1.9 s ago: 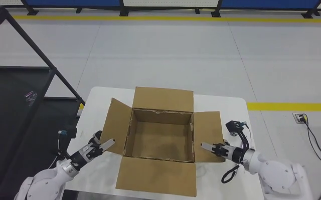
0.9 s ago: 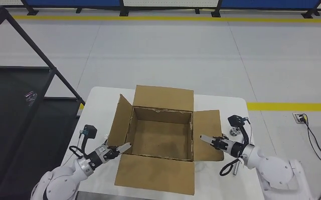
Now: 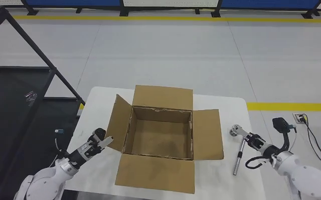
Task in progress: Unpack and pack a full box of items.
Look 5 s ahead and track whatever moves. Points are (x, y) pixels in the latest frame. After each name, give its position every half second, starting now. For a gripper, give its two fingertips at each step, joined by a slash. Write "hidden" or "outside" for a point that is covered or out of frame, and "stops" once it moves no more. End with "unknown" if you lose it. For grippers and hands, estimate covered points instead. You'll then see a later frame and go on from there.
metal rod with black band: (240, 155) (240, 155) (240, 155) (240, 155) (240, 155) (240, 155) (243, 151) (257, 133) (218, 117) hidden hidden
robot's left gripper: (103, 131)/(112, 138) (96, 127)/(99, 134) (94, 125)/(96, 131) stops
robot's right gripper: (236, 128)/(252, 139) (235, 135)/(260, 145) (238, 146)/(269, 154) (230, 152)/(260, 154) (234, 153)/(248, 155) (234, 153)/(246, 155) (238, 154)/(241, 154) (255, 134)/(255, 134) (221, 116)/(222, 116) (159, 118)/(160, 117) (155, 131)/(155, 130)

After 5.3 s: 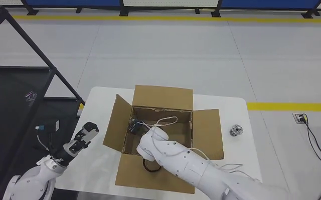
round silver metal flange: (236, 130) (236, 130) (236, 130) (236, 130) hidden (237, 129) (240, 124) (243, 120) (189, 129) hidden hidden
robot's right gripper: (156, 134)/(156, 133) (159, 139)/(163, 134) (153, 135)/(160, 128) (174, 139)/(191, 126) (227, 120)/(259, 123) (225, 126)/(251, 131) (231, 127)/(242, 130) (238, 119)/(250, 120) (184, 132)/(197, 126) (160, 132)/(170, 127) (161, 133)/(174, 129)

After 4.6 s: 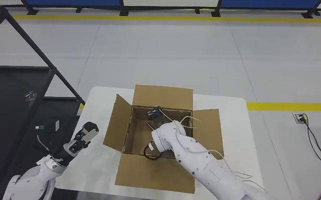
robot's left gripper: (94, 125)/(96, 131) (94, 125)/(96, 131) (96, 125)/(98, 132) (116, 129)/(125, 138) (134, 131)/(149, 141) (141, 132)/(158, 141) (140, 131)/(157, 139) (136, 128)/(152, 131) (134, 125)/(150, 129) (108, 142)/(118, 151) (117, 172)/(119, 181)
robot's right gripper: (161, 133)/(171, 128) (159, 134)/(176, 128) (153, 134)/(179, 124) (161, 142)/(191, 129) (206, 126)/(221, 128) (211, 126)/(219, 130) (201, 133)/(202, 131) (167, 128)/(180, 129) (165, 130)/(180, 129) (166, 128)/(181, 125) (184, 95)/(190, 104)

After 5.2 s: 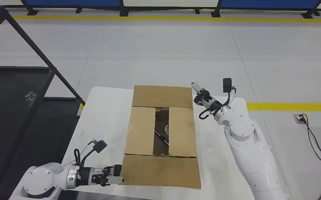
robot's left gripper: (122, 171)/(123, 180) (119, 161)/(112, 169) (115, 164)/(113, 171) (125, 173)/(124, 182) (122, 156)/(114, 165) (126, 146)/(124, 154) (126, 146)/(123, 154) (126, 140)/(123, 144) (131, 131)/(131, 130) (135, 127)/(138, 125) (137, 128)/(142, 125)
robot's right gripper: (192, 83)/(197, 97) (186, 82)/(194, 98) (190, 82)/(190, 98) (191, 83)/(190, 97) (191, 90)/(191, 100) (189, 94)/(191, 104) (189, 94)/(191, 104) (188, 100)/(190, 108) (184, 103)/(187, 113) (180, 111)/(186, 122) (181, 114)/(185, 125)

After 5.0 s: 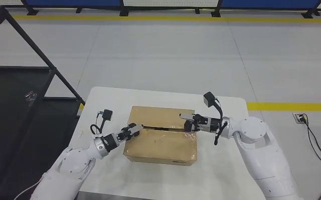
robot's left gripper: (137, 128)/(142, 125) (122, 119)/(119, 115) (91, 121)/(73, 118) (99, 136)/(102, 135) (112, 147)/(106, 137) (121, 144)/(114, 130) (124, 138)/(116, 123) (123, 145)/(116, 130) (126, 140)/(119, 124) (120, 131)/(109, 117) (109, 122)/(89, 116)
robot's right gripper: (181, 114)/(185, 125) (181, 118)/(186, 128) (182, 118)/(186, 128) (180, 119)/(185, 128) (180, 118)/(184, 128) (179, 119)/(184, 128) stops

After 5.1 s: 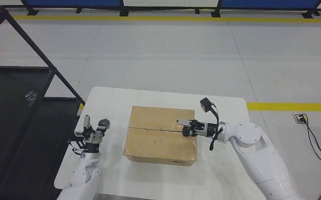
robot's left gripper: (107, 120)/(86, 116) (103, 119)/(82, 118) (101, 118)/(79, 116) (101, 118)/(80, 114) (116, 127)/(102, 117) (122, 131)/(111, 119) (115, 122)/(100, 112) (98, 115)/(77, 110) (87, 109)/(63, 108) (85, 101)/(60, 103) (97, 95)/(80, 97)
robot's right gripper: (178, 121)/(184, 130) (176, 122)/(181, 131) (163, 118)/(169, 129) (159, 118)/(165, 128) (159, 118)/(165, 128) (159, 117)/(165, 127) (161, 117)/(166, 127) (161, 117)/(166, 127) (163, 117)/(167, 127) (165, 116)/(169, 125) (179, 111)/(178, 121)

